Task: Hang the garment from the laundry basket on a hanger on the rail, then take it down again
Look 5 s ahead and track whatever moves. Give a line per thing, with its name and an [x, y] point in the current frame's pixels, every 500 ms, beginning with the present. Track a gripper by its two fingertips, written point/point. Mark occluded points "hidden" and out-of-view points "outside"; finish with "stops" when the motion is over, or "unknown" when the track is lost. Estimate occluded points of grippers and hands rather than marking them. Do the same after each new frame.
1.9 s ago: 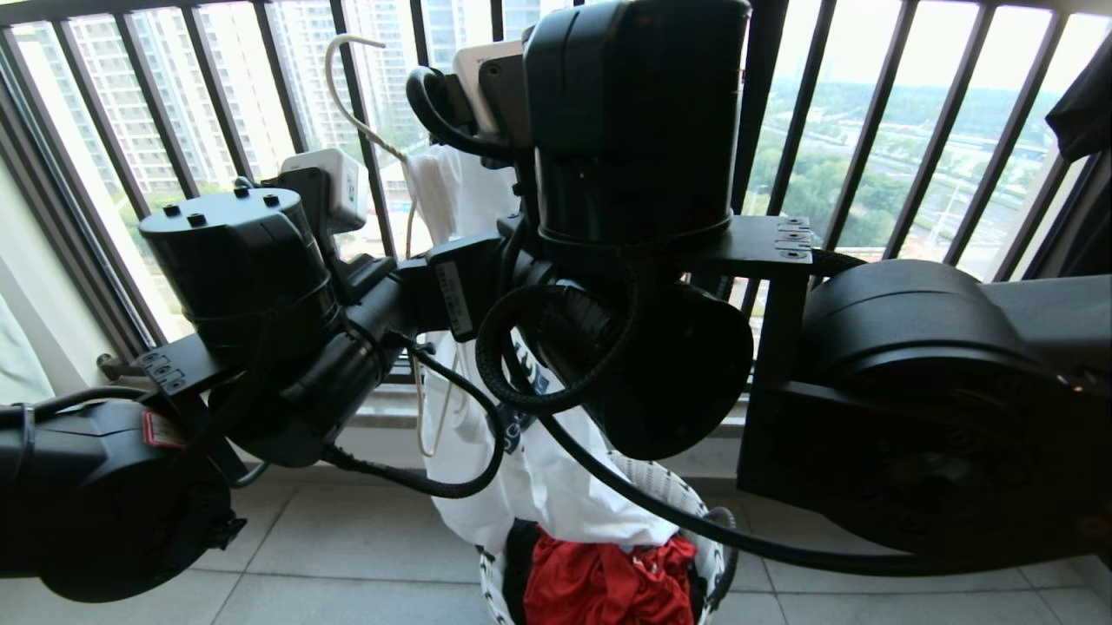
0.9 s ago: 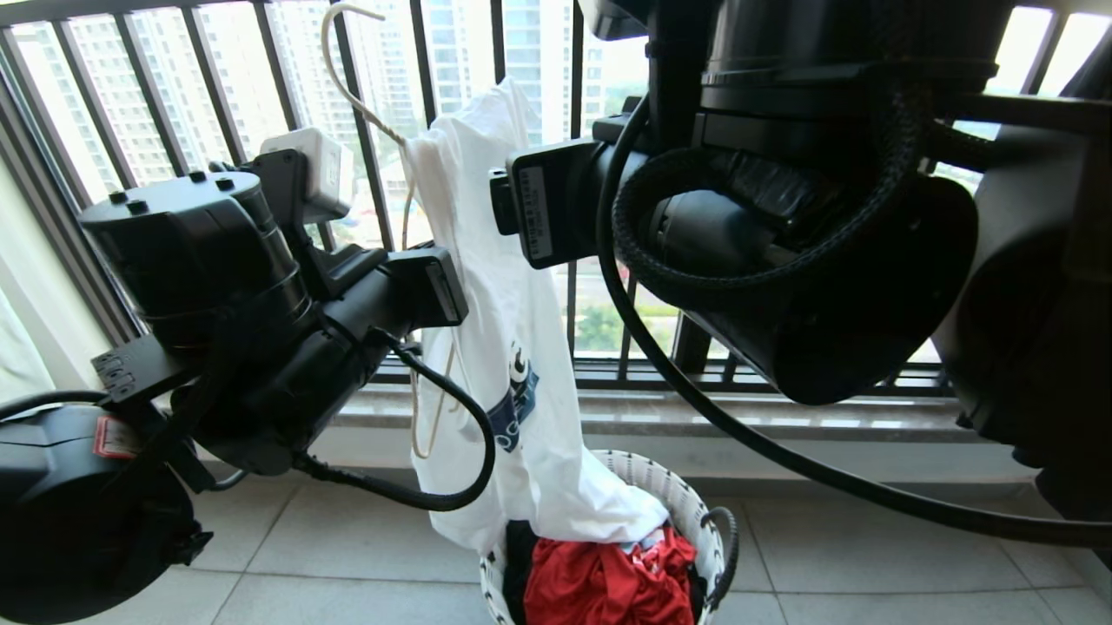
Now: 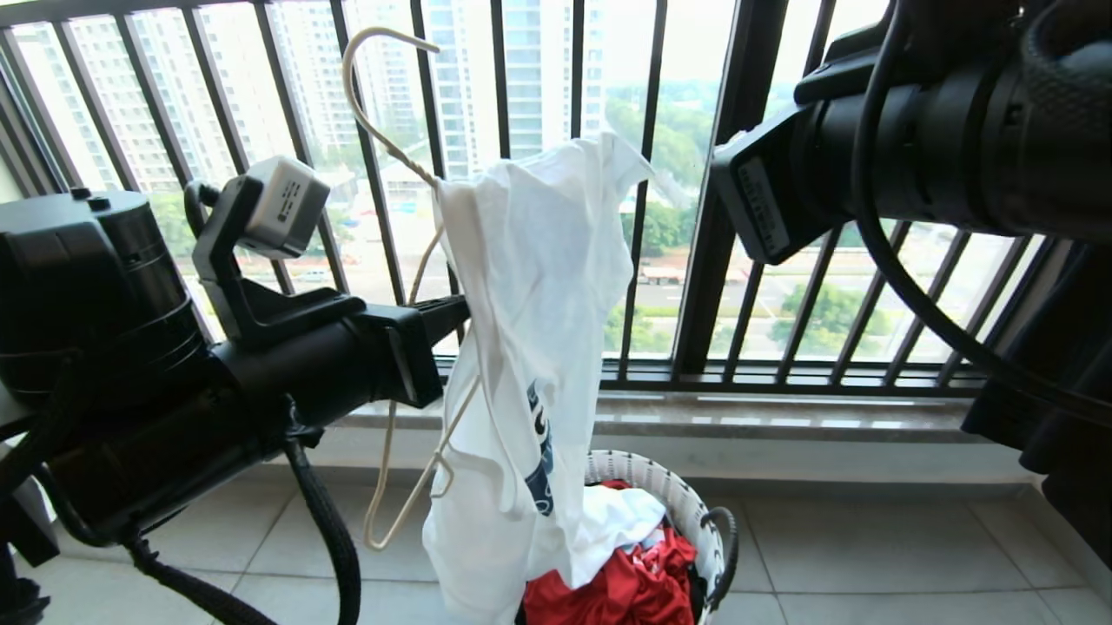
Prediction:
white printed T-shirt: [533, 375] [543, 401] [549, 425] [559, 437] [560, 442] [557, 444] [566, 442] [586, 442] [608, 443] [633, 435] [643, 412]
beige wire hanger: [473, 292] [478, 339] [473, 379] [466, 404] [460, 421] [453, 425] [454, 424] [458, 419] [462, 413] [475, 303] [509, 256]
robot's left gripper: [468, 295]/[475, 296] [478, 345]/[483, 347] [476, 386]/[480, 389] [466, 433]/[469, 437] [455, 461]/[457, 467] [444, 461]/[445, 468] [423, 469]/[423, 478] [416, 454]/[416, 462] [403, 415]/[406, 453] [291, 288]/[290, 316] [157, 186]/[72, 163]
robot's right gripper: [730, 164]/[733, 162] [711, 196]/[714, 192] [644, 290]/[684, 204] [613, 377]/[635, 248] [555, 376]/[585, 239] [524, 404]/[554, 265] [512, 380]/[530, 297] [526, 341]/[530, 322] [527, 335]/[530, 316] [560, 300]/[562, 292] [600, 272]/[602, 265]

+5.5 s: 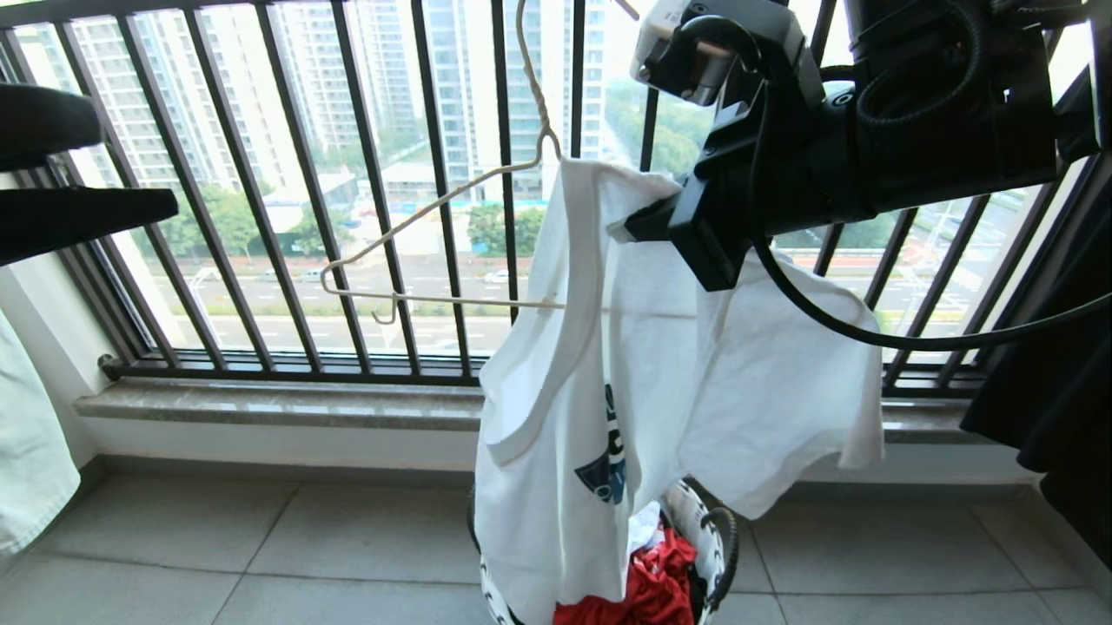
white printed T-shirt: [652, 391] [647, 375] [643, 359] [642, 358] [649, 352] [663, 346] [683, 343] [705, 341] [718, 345] [721, 356] [703, 382]
beige wire hanger: [542, 217] [536, 195] [530, 174] [518, 164] [522, 156] [542, 153] [571, 155] [600, 157] [613, 164] [620, 181] [610, 215]
robot's left gripper: [179, 199]/[93, 104] [327, 319]/[350, 288] [446, 359]/[453, 357] [447, 370]/[502, 358] [449, 383]/[496, 374] [446, 365]/[450, 365] [412, 347]/[415, 346] [392, 336]/[395, 335] [390, 335]/[393, 334] [382, 323]/[386, 322] [372, 309]/[375, 308]
robot's right gripper: [618, 232]/[621, 227] [612, 206]/[616, 201] [604, 201]/[608, 196] [586, 200]/[590, 194] [588, 189]/[592, 184] [620, 185]/[624, 179] [654, 183]/[658, 178] [696, 180]/[699, 174] [710, 182]/[714, 177] [717, 205]/[720, 199] [703, 241]/[707, 235]

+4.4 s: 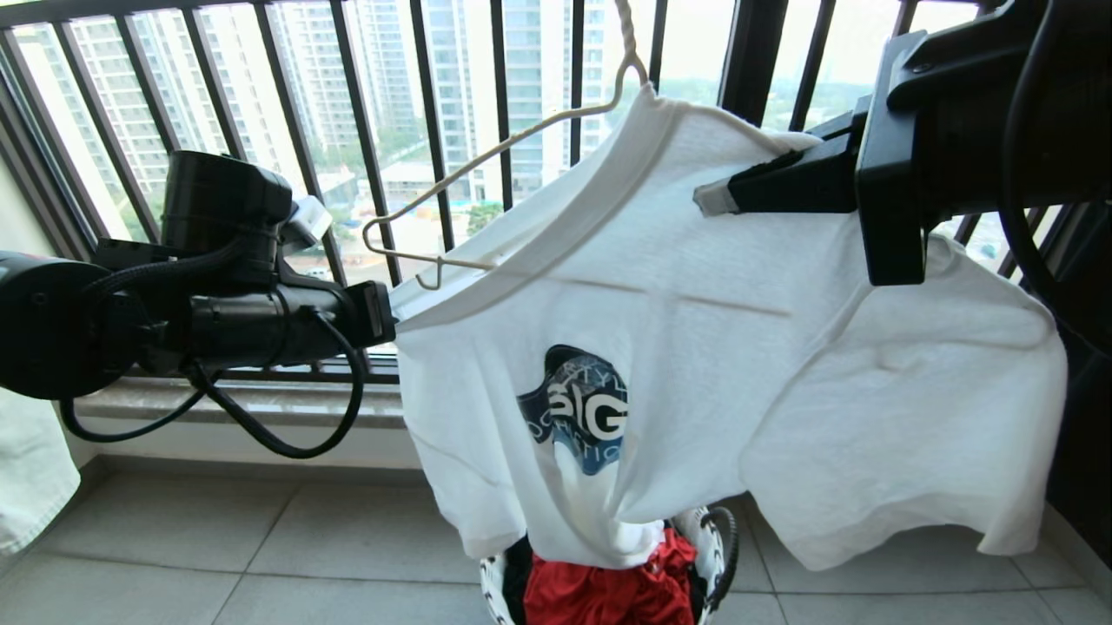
white printed T-shirt: [725, 351] [706, 377] [688, 403] [644, 429] [608, 469] [591, 469] [573, 469] [573, 466] [575, 460] [577, 453] [579, 450]
beige wire hanger: [622, 174] [612, 208] [601, 243] [569, 270] [553, 318] [558, 327] [563, 337] [561, 332] [559, 325] [561, 316] [566, 310]
robot's left gripper: [387, 325]/[390, 324] [374, 311]/[377, 310] [361, 293]/[364, 292] [360, 276]/[363, 275] [402, 304]/[406, 303] [403, 290]/[407, 289] [389, 248]/[393, 247] [476, 237]/[480, 236] [514, 226]/[519, 226] [531, 234]/[536, 234] [516, 231]/[542, 231]
robot's right gripper: [718, 193]/[722, 187] [708, 239]/[711, 233] [683, 270]/[686, 264] [636, 295]/[639, 290] [611, 346]/[615, 342] [608, 354]/[612, 351] [617, 371]/[622, 368] [610, 372]/[614, 368] [589, 356]/[594, 352] [585, 349]/[590, 346] [588, 345]/[593, 342]

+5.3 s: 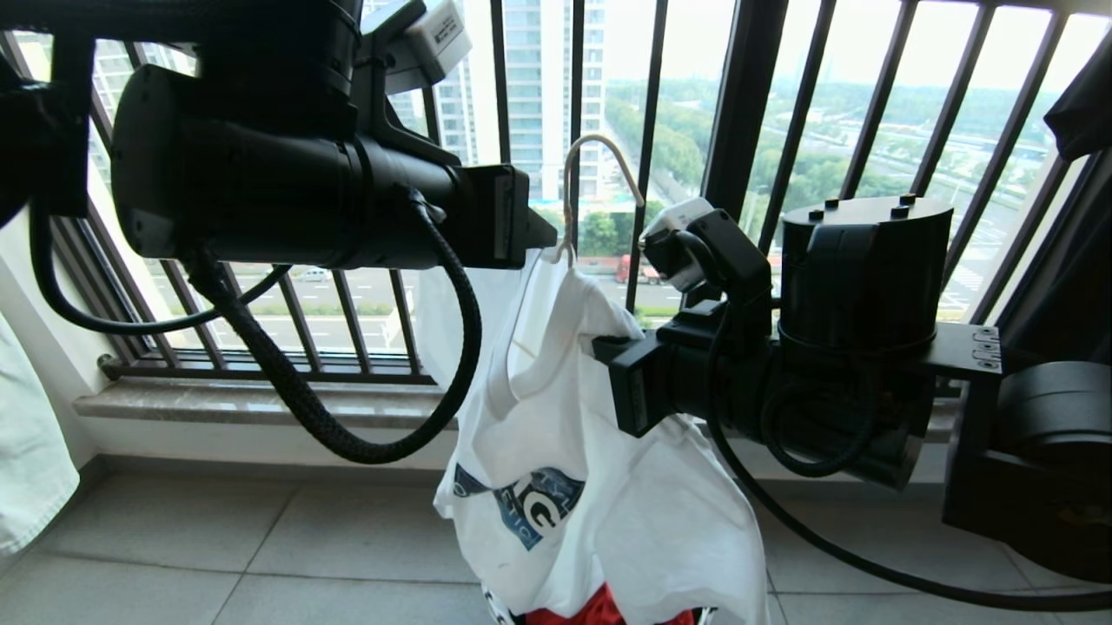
white printed T-shirt: [582, 448] [584, 445] [584, 449] [580, 461] [573, 477] [571, 486] [572, 486] [573, 486] [570, 490] stops
beige wire hanger: [568, 307] [571, 302] [564, 303] [558, 317] [553, 340] [551, 352] [553, 351] [554, 351] [551, 356] stops
robot's left gripper: [497, 232]/[559, 232] [376, 186]/[477, 201] [311, 155]/[364, 169] [342, 210]/[344, 212] [348, 298]/[351, 318] [356, 292]/[363, 368] [400, 253]/[414, 343] [431, 270]/[437, 366] [448, 269]/[454, 362] [460, 288]/[460, 382] [484, 296]/[479, 386]
robot's right gripper: [588, 345]/[593, 342] [589, 339]/[594, 336] [587, 335]/[592, 333] [580, 359]/[584, 356] [578, 396]/[581, 392] [580, 409]/[583, 404] [584, 407]/[587, 403] [583, 410]/[586, 405] [583, 416]/[585, 411] stops

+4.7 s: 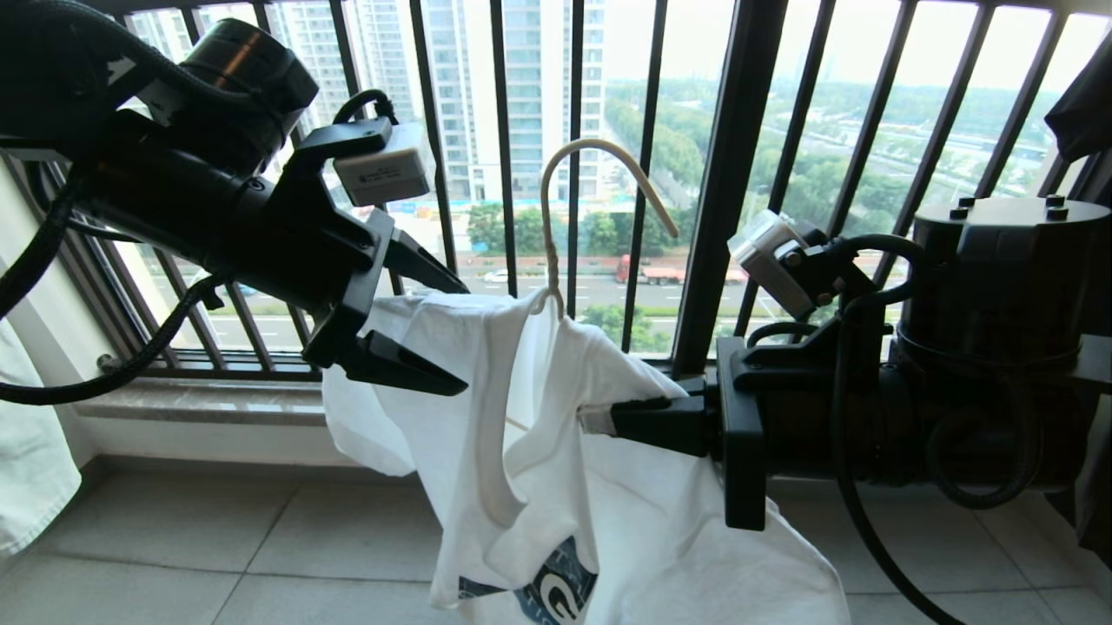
white printed T-shirt: [570, 493] [559, 494] [549, 496] [544, 496] [551, 496] [558, 496] [551, 495] [529, 488] [508, 477] [475, 467] [420, 457]
beige wire hanger: [553, 358] [549, 362] [546, 365] [547, 370] [555, 375] [563, 381] [543, 363] [513, 342] [493, 327] [464, 310] [420, 295]
robot's left gripper: [467, 290]/[466, 383] [489, 304]/[483, 372] [491, 349]/[490, 358] [490, 353]/[489, 362] [500, 351]/[499, 358] [507, 366]/[506, 372] [498, 366]/[497, 371] [463, 349]/[462, 354] [450, 343]/[449, 347] [435, 325]/[434, 328] [376, 318]/[375, 321]
robot's right gripper: [587, 420]/[589, 415] [588, 419]/[590, 414] [589, 415]/[591, 409] [590, 411]/[593, 404] [579, 428]/[607, 374] [569, 412]/[613, 353] [562, 398]/[617, 343] [575, 353]/[640, 312] [634, 292]/[698, 266] [673, 268]/[687, 262] [692, 250]/[694, 250]

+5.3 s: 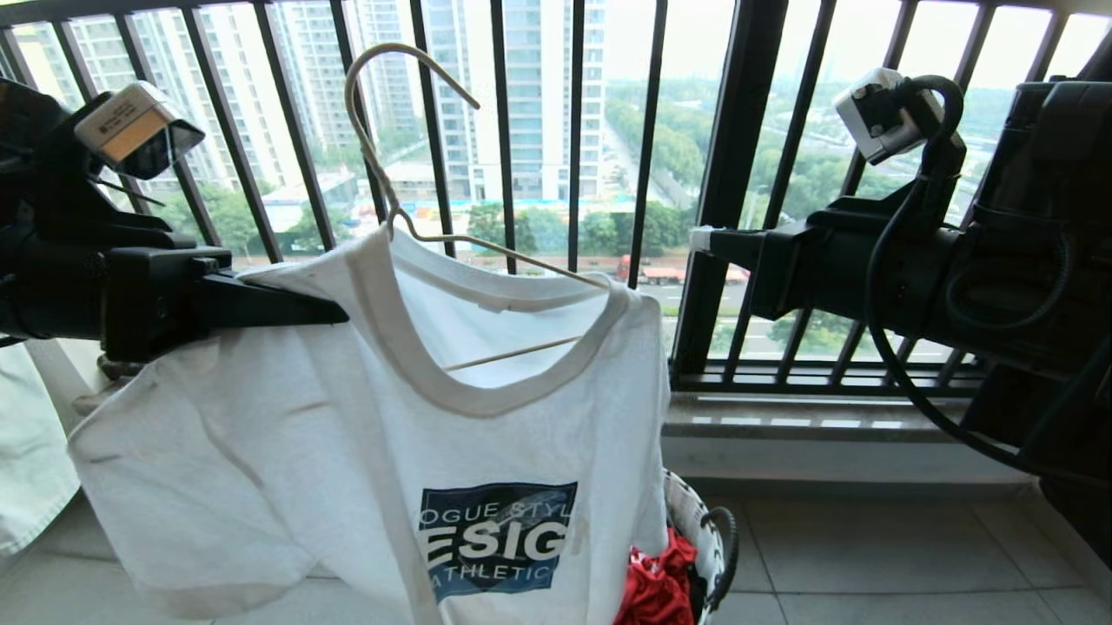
white printed T-shirt: [391, 451] [331, 436] [295, 408] [304, 399] [304, 410] [297, 430] [321, 460] [342, 472] [359, 477] [366, 481] [368, 486]
beige wire hanger: [396, 286] [340, 245] [281, 198] [265, 192] [251, 216] [219, 239] [222, 289] [229, 324] [234, 352] [241, 360] [240, 364]
robot's left gripper: [345, 306]/[343, 307] [292, 258]/[294, 258] [232, 223]/[234, 222] [225, 217]/[225, 215] [190, 234]/[187, 231] [113, 265]/[103, 263] [81, 319]/[58, 319] [39, 369]/[3, 372] [29, 397]/outside [32, 411]/outside [36, 418]/outside
robot's right gripper: [697, 243]/[698, 242] [701, 226]/[702, 226] [708, 238]/[710, 238] [763, 255]/[765, 255] [860, 265]/[862, 264] [899, 282]/[901, 281] [926, 284]/[929, 283] [947, 275]/[949, 274] stops

